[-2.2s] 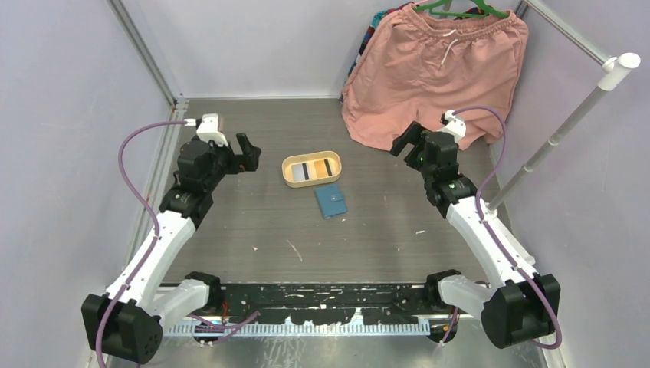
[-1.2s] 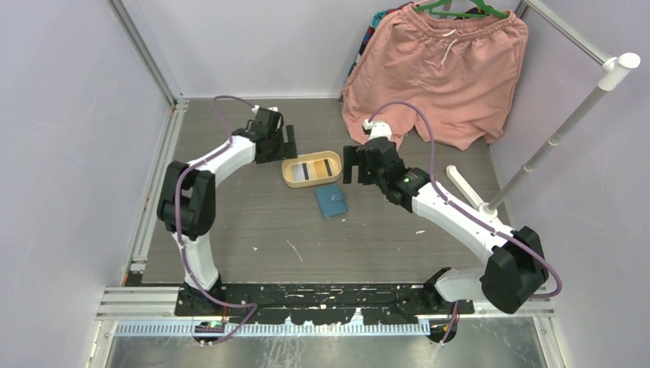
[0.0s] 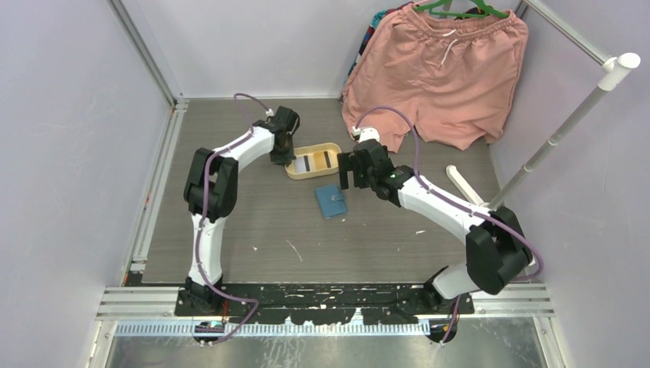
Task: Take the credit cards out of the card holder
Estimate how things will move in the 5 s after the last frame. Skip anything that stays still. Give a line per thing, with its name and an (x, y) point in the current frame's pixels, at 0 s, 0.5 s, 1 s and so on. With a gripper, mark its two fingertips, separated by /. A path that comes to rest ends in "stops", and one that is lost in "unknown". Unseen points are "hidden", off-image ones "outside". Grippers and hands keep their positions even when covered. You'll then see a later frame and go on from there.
robot's left gripper: (286, 164)/(287, 164) (275, 154)/(295, 152) (258, 153)/(283, 147) (273, 169)/(292, 161) (312, 191)/(331, 187) (308, 197)/(325, 191) (328, 197)/(329, 196) stops
robot's right gripper: (343, 178)/(371, 173) (336, 189)/(359, 182) (330, 198)/(346, 192) (331, 196)/(341, 193) (334, 195)/(342, 193) (337, 197)/(342, 197) (335, 197)/(339, 197) (342, 188)/(352, 189) (333, 206)/(346, 200) (332, 210)/(342, 204) (326, 207)/(334, 202)

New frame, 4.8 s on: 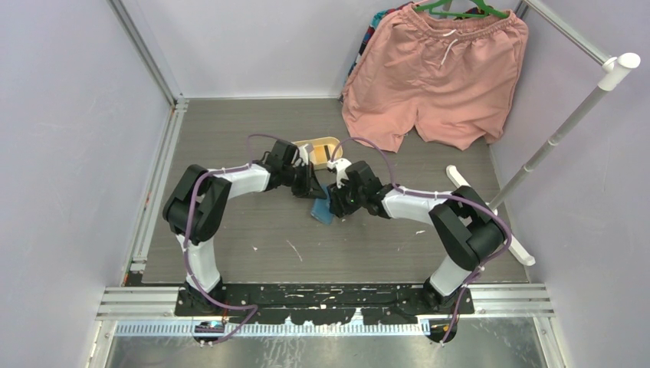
blue card holder: (326, 206) (326, 207) (325, 207) (323, 206) (322, 208) (310, 203) (306, 196) (306, 190) (307, 191) (309, 195) (310, 198)
robot's left gripper: (325, 198)/(326, 198) (325, 199)/(326, 199) (323, 199)/(324, 199) (321, 199)/(322, 198) (318, 200)/(319, 200) (302, 195)/(303, 195) (298, 192)/(299, 192) (300, 182)/(301, 181) (300, 182)/(301, 182) (295, 190)/(307, 185) (295, 199)/(310, 191)
robot's right gripper: (330, 210)/(338, 205) (322, 205)/(330, 199) (320, 204)/(327, 199) (323, 201)/(323, 201) (325, 203)/(325, 203) (338, 212)/(338, 212) (329, 202)/(345, 197) (310, 192)/(322, 191) (317, 190)/(318, 190) (333, 194)/(333, 194) (331, 195)/(347, 193)

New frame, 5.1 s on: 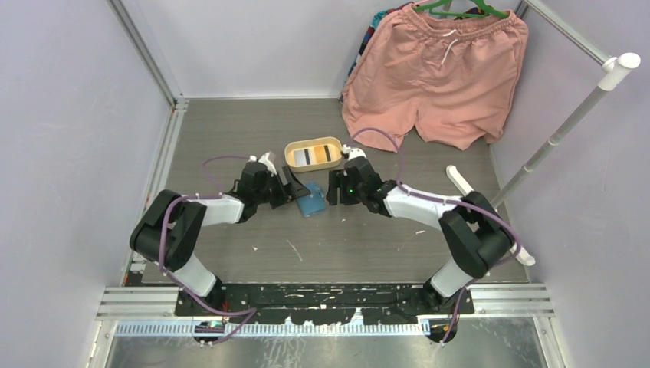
blue card holder: (310, 199) (310, 199) (311, 195) (312, 194) (312, 194) (312, 194) (318, 191) (323, 194) (328, 198) (331, 199) (333, 203)
robot's left gripper: (293, 198)/(309, 191) (283, 199)/(300, 192) (283, 200)/(300, 192) (284, 199)/(301, 192) (286, 198)/(302, 191) (286, 198)/(302, 191) (292, 196)/(307, 188) (305, 191)/(315, 183) (306, 195)/(316, 185) (319, 195)/(323, 184) (321, 197)/(327, 185)
robot's right gripper: (328, 197)/(346, 195) (316, 197)/(332, 193) (321, 187)/(321, 187) (328, 189)/(328, 189) (316, 189)/(334, 186) (320, 180)/(320, 180) (323, 171)/(324, 171) (328, 178)/(328, 178) (337, 179)/(338, 179) stops

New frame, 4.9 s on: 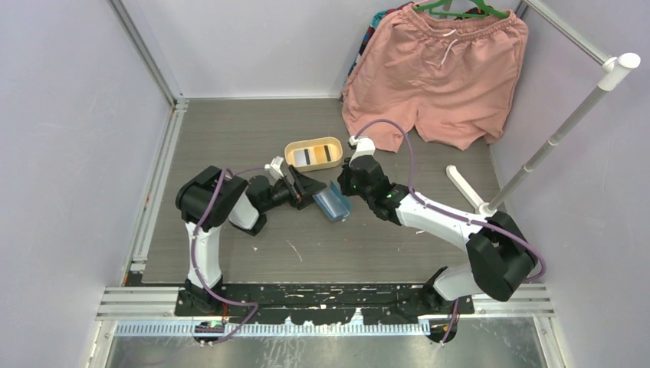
robot's left gripper: (321, 196)/(326, 185) (330, 203)/(335, 195) (325, 206)/(331, 199) (317, 205)/(322, 198) (313, 205)/(318, 197) (310, 206)/(312, 202) (306, 204)/(308, 201) (308, 202)/(308, 202) (305, 201)/(306, 201) stops
robot's right gripper: (340, 179)/(341, 178) (344, 186)/(344, 186) (350, 198)/(351, 198) (350, 200)/(351, 200) (350, 201)/(351, 201) (350, 201)/(350, 201) (349, 200)/(349, 200) (345, 199)/(352, 199) (326, 169)/(345, 168) (303, 183)/(318, 180) (302, 201)/(318, 195)

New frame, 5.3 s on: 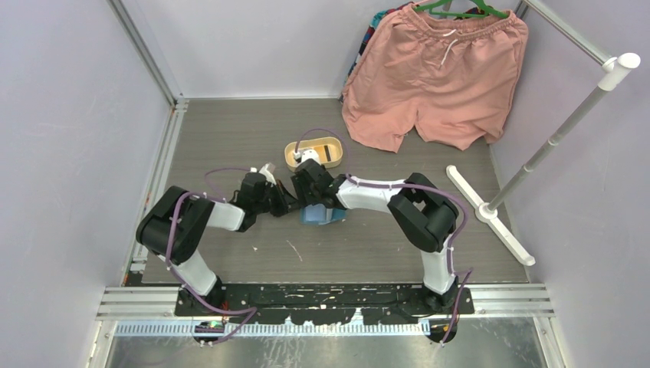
blue card holder: (324, 207) (323, 210) (321, 215) (310, 224) (307, 226) (307, 226) (307, 226) (307, 226) (306, 223) (306, 214) (307, 218)
robot's left gripper: (303, 205)/(303, 205) (302, 206)/(303, 206) (302, 207)/(303, 207) (298, 207)/(298, 207) (285, 205)/(285, 205) (280, 207)/(292, 202) (279, 210)/(290, 205) (275, 212)/(286, 207) (273, 214)/(284, 209) (288, 211)/(298, 207) (292, 208)/(300, 203)
robot's right gripper: (303, 198)/(319, 192) (305, 200)/(321, 193) (310, 202)/(326, 194) (321, 206)/(338, 198) (331, 212)/(349, 203) (322, 196)/(345, 198) (318, 207)/(337, 224) (314, 224)/(331, 241) (327, 224)/(327, 225) (318, 201)/(319, 201) (313, 200)/(314, 200)

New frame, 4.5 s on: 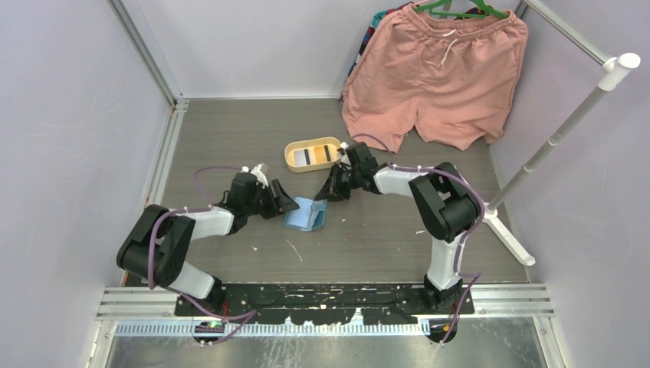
robot's right gripper: (316, 200)/(316, 200) (314, 200)/(314, 200) (317, 195)/(317, 195) (316, 196)/(316, 196) (316, 195)/(316, 195) (316, 195)/(316, 196) (316, 195)/(316, 195) (315, 193)/(320, 196) (312, 163)/(326, 163) (293, 189)/(307, 186) (292, 198)/(306, 195)

